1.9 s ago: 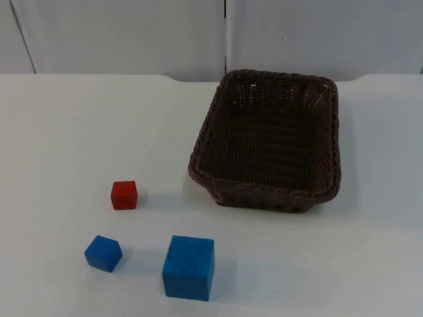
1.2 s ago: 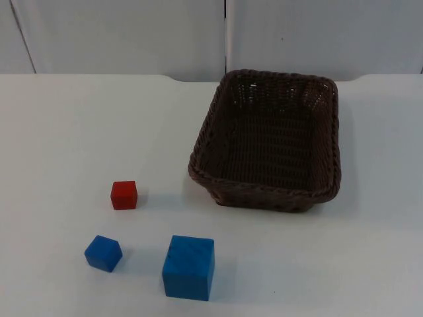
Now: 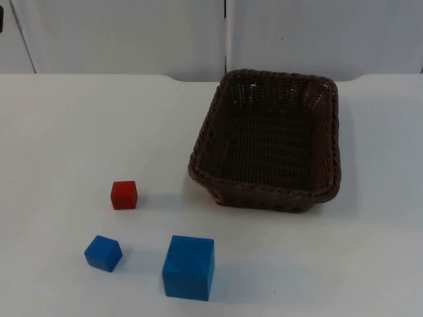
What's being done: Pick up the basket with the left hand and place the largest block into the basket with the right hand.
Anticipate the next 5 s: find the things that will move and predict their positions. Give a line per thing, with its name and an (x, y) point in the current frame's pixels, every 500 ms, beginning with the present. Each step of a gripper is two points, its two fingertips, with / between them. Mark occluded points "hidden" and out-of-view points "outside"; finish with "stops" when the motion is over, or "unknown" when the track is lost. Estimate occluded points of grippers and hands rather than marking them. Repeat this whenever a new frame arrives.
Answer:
brown wicker basket: (268, 140) (268, 140) (268, 140) (268, 140) (268, 140) (268, 140) (268, 140) (268, 140) (275, 151) (277, 139) (275, 99)
robot's left gripper: outside outside/(9, 1) (32, 22)/(98, 12) (120, 56)/(177, 51) (167, 89)/(218, 85) (196, 115)/(244, 111) (201, 137)/(247, 133) (205, 147)/(240, 144) (223, 150)/(229, 149) (226, 142)/(232, 141) (224, 100)/(231, 98)

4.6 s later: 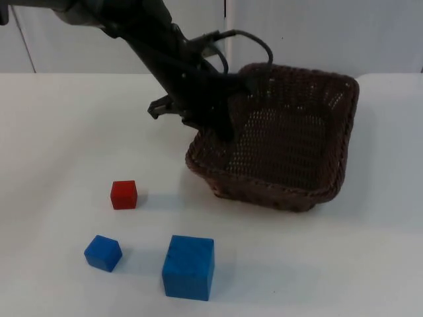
brown wicker basket: (278, 137) (270, 94) (256, 78) (256, 71) (255, 67) stops
robot's left gripper: (226, 135)/(232, 133) (216, 93)/(223, 91) (203, 78)/(210, 76) (202, 74)/(209, 71) (202, 73)/(209, 70) (202, 72)/(209, 69) (202, 72)/(209, 69) (201, 72)/(209, 69) (201, 72)/(208, 69) (200, 73)/(207, 70) (197, 74)/(204, 71)
robot's right gripper: outside outside outside outside outside outside outside outside outside outside/(337, 268) (223, 316)/(239, 235)

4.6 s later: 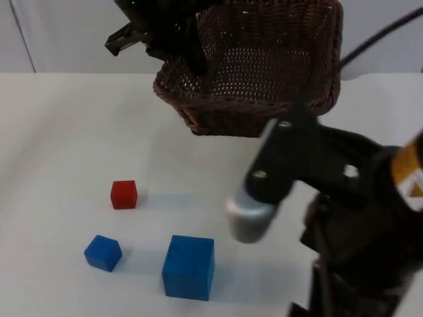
large blue cube: (189, 267) (189, 267) (189, 267) (189, 267) (188, 272) (211, 293) (245, 304) (320, 305) (369, 281) (382, 243) (385, 160)
robot's right gripper: outside/(309, 258) (210, 316)/(225, 237) outside/(196, 246) (196, 312)/(204, 245) (186, 300)/(192, 262) outside/(215, 283) outside/(254, 293) outside/(339, 301) (386, 309)/(396, 258) (403, 273)/(418, 226) (383, 162)/(408, 129)

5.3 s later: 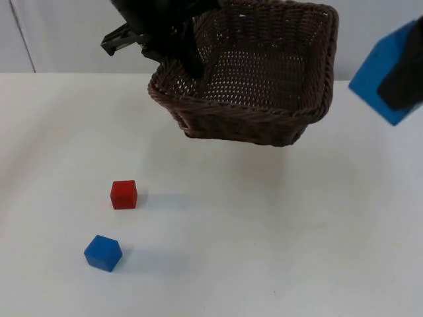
brown wicker basket: (249, 72) (248, 76) (247, 77) (247, 78) (247, 82) (243, 98) (241, 99) (241, 99) (253, 102) (283, 108) (284, 153)
large blue cube: (394, 73) (362, 40) (346, 13) (295, 17) (277, 33) (268, 48) (263, 62) (261, 66) (273, 67) (304, 70) (297, 113)
robot's left gripper: (195, 75)/(202, 72) (194, 78)/(201, 75) (194, 78)/(201, 76) (194, 79)/(201, 76) (192, 80)/(199, 78) (190, 97)/(197, 94) (188, 97)/(196, 95) (188, 96)/(196, 94) (188, 96)/(196, 94) (224, 102)/(232, 100) (235, 146)/(243, 144)
robot's right gripper: (404, 86)/outside (357, 51)/(391, 32) (335, 18)/(367, 7) (271, 27)/(298, 18) (262, 45)/(287, 36) (253, 56)/(278, 47) (250, 36)/(285, 24) outside outside outside outside

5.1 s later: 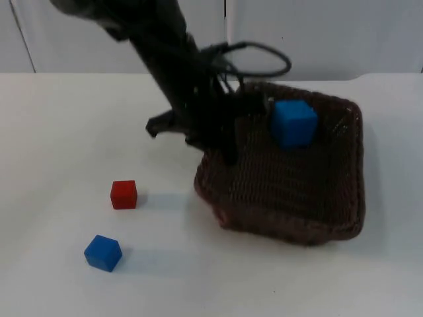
brown wicker basket: (283, 164) (285, 172) stops
large blue cube: (293, 124) (283, 130) (280, 130) stops
robot's left gripper: (231, 171)/(238, 169) (222, 194)/(230, 192) (218, 189)/(236, 185) (201, 145)/(255, 138) (192, 75)/(253, 69) outside outside outside outside outside outside

